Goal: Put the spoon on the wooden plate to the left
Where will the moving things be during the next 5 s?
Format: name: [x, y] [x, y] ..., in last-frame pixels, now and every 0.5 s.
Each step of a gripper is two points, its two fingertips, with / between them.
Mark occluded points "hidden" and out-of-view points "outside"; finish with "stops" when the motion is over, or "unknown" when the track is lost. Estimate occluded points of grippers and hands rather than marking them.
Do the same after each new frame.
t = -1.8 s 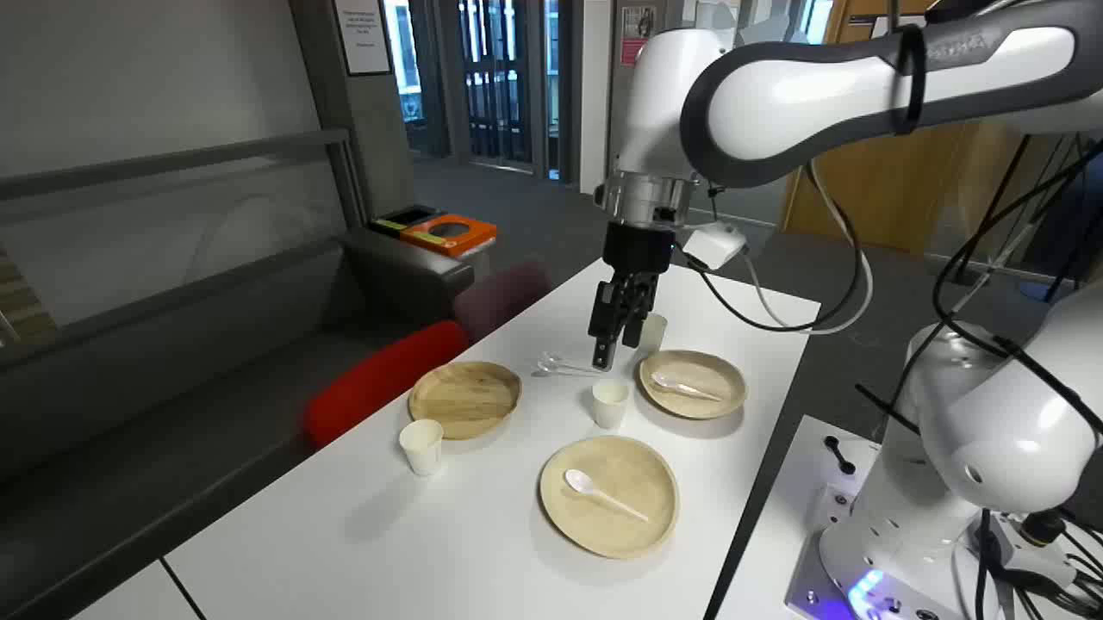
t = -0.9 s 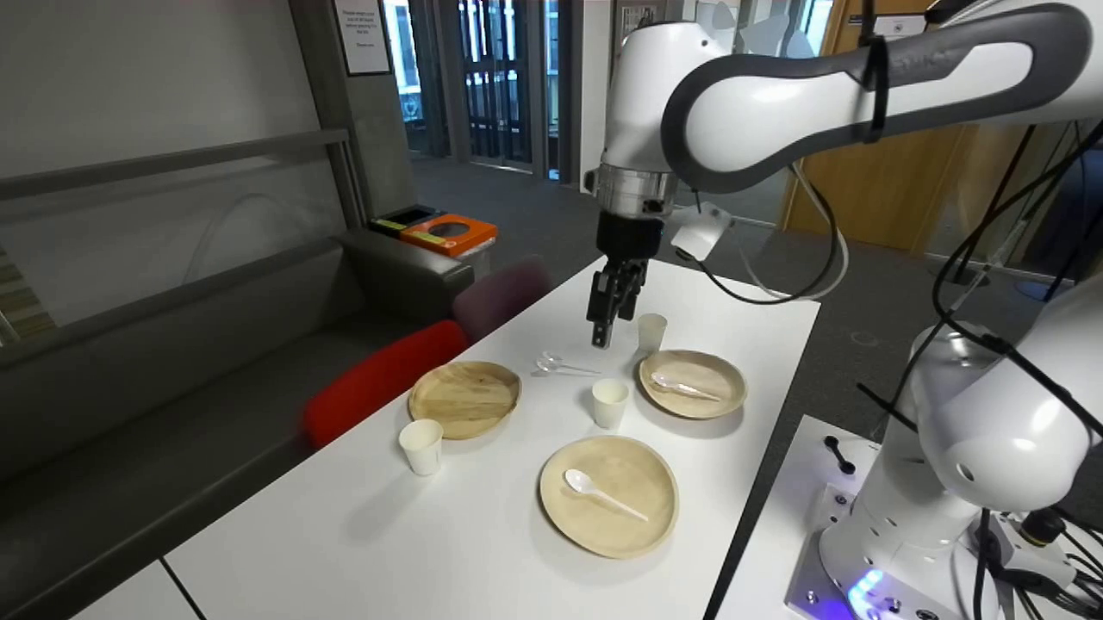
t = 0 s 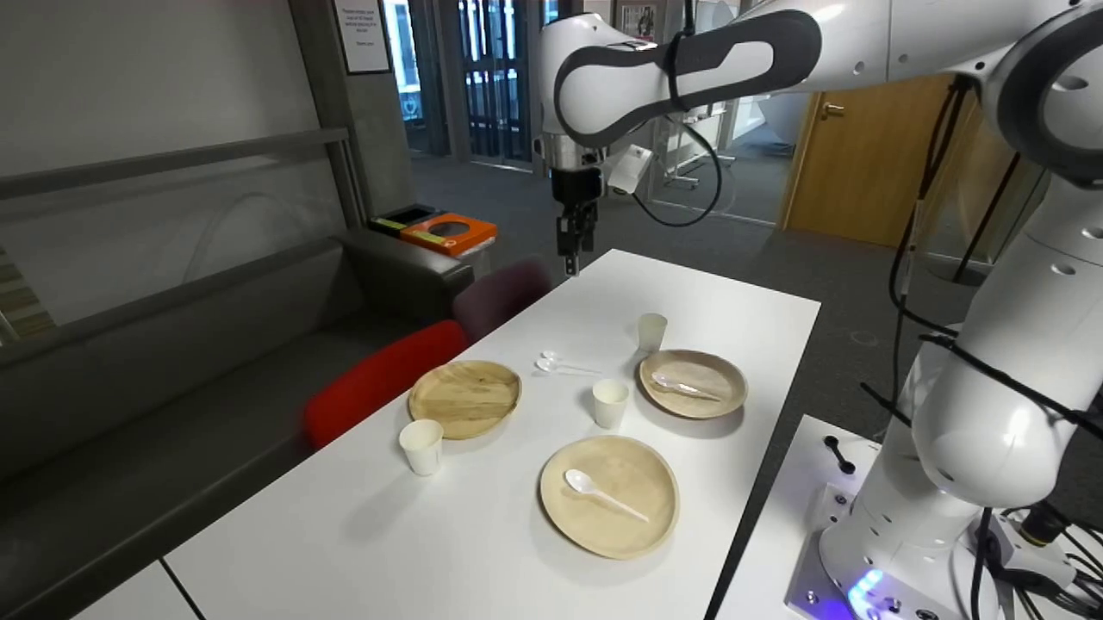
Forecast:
gripper: [588, 251]/[574, 275] [586, 253]/[572, 277] [588, 252]/[571, 273] [581, 248]/[564, 268] [582, 259]/[567, 282] [580, 260]/[565, 283] [576, 261]/[561, 284] [570, 296]/[560, 319] [571, 316]/[565, 336] [569, 330]/[566, 347] [575, 335]/[572, 351]

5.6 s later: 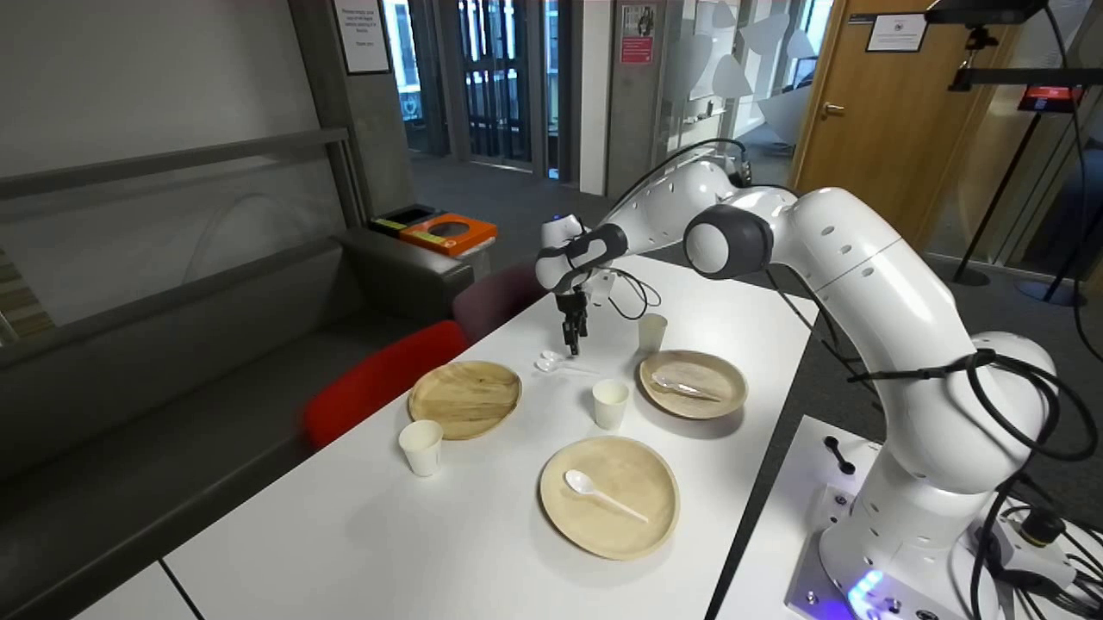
white plastic spoon: [569, 360] [569, 360] [569, 360] [568, 359] [567, 355] [569, 346] [570, 338] [554, 331] [538, 324] [526, 320] [526, 326]
gripper: [584, 335]/[578, 353] [582, 345]/[573, 364] [581, 353]/[573, 365] [576, 359]/[575, 360] [572, 357]/[571, 358] [564, 344]/[564, 345] [575, 341]/[575, 342] [557, 331]/[556, 332] [538, 331]/[538, 332] [535, 317]/[536, 318] [535, 321]/[536, 322]

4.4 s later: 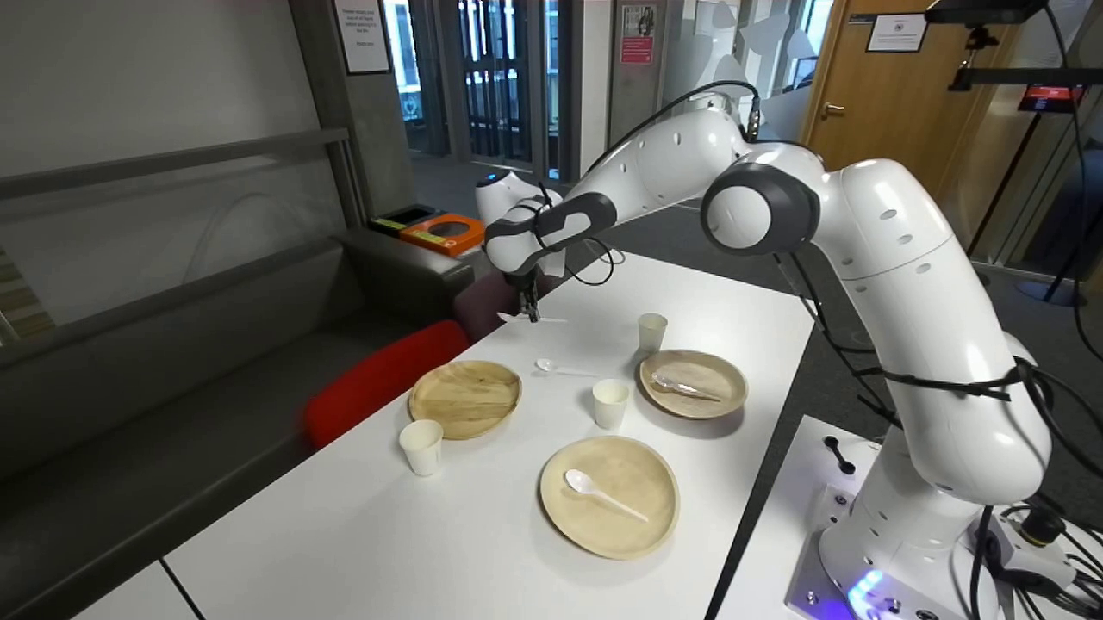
white plastic spoon: [526, 319] [526, 325] [524, 331] [516, 338] [512, 342] [512, 344] [512, 344] [512, 344] [503, 346] [489, 348] [481, 342]
gripper: [536, 319]/[536, 320] [535, 320]/[536, 321] [532, 327]/[533, 328] [522, 331]/[523, 331] [518, 338]/[520, 338] [518, 339]/[519, 339] [518, 339]/[519, 339] [518, 339]/[519, 339] [506, 338]/[507, 338] [482, 341]/[483, 340] [451, 376]/[452, 375]

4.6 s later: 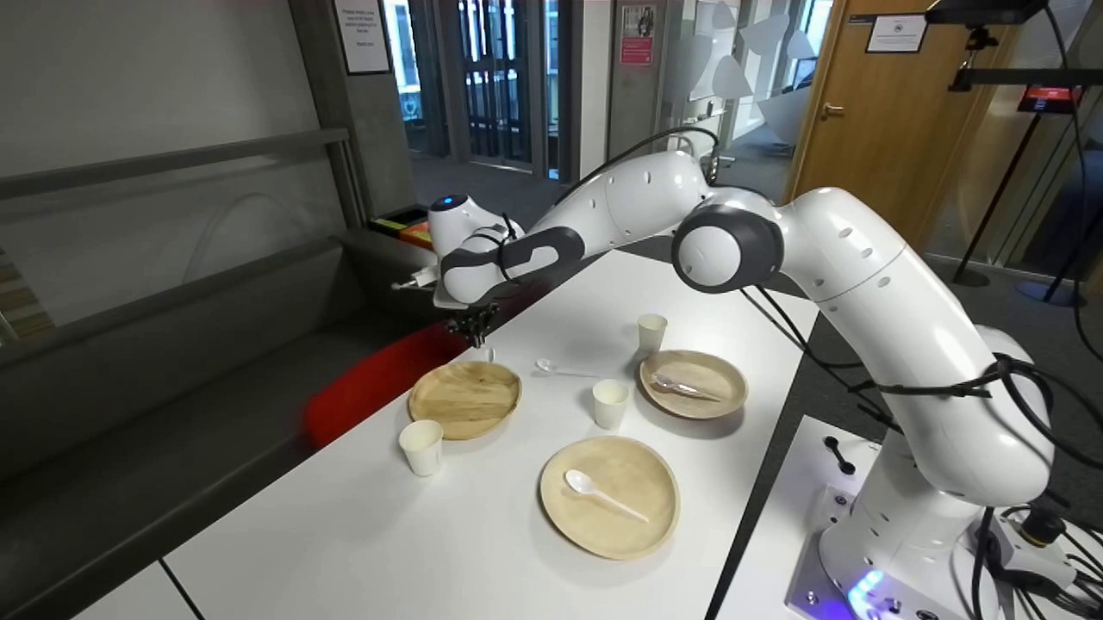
white plastic spoon: [486, 348] [480, 340] [473, 332] [467, 341] [469, 356] [474, 372] [475, 385] [477, 392] [477, 395] stops
gripper: [479, 345]/[480, 344] [447, 380]/[448, 379] [458, 342]/[460, 341] [454, 335]/[456, 334] [463, 354]/[464, 353] [468, 371]/[469, 370] [469, 386]/[470, 385] [473, 391]/[474, 390] [472, 394]/[473, 394] stops

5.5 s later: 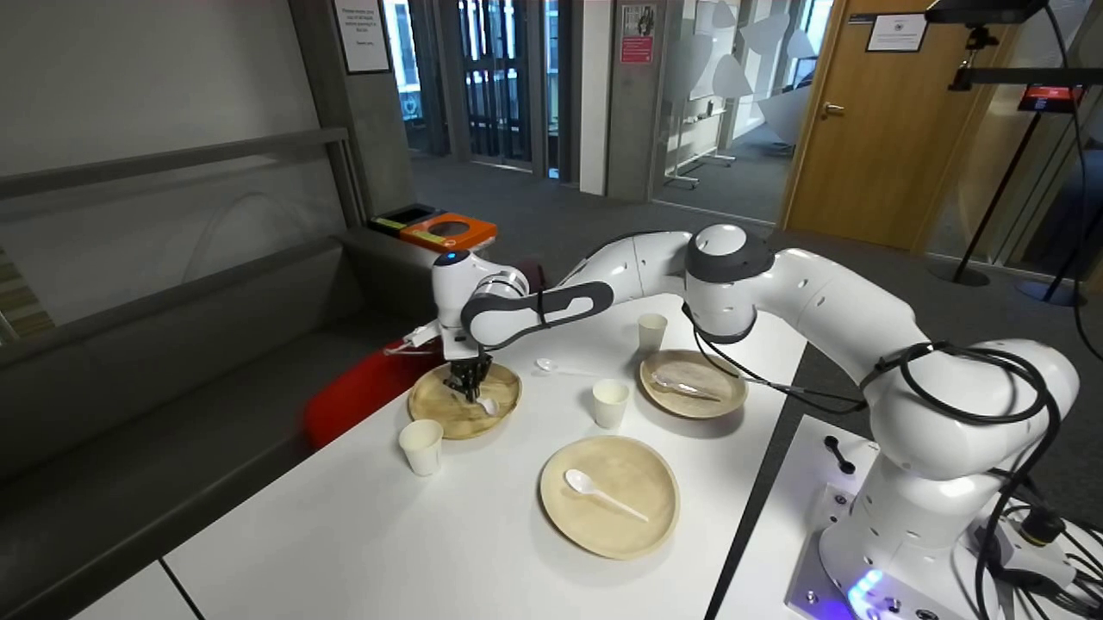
gripper: [474, 400]/[475, 400] [474, 400]/[475, 399] [473, 403]/[478, 399] [462, 409]/[483, 393] [432, 387]/[463, 369] [427, 348]/[467, 336] [448, 327]/[497, 324] [485, 306]/[536, 310] [513, 310]/[561, 316] [518, 298]/[555, 312] [539, 269]/[561, 288]

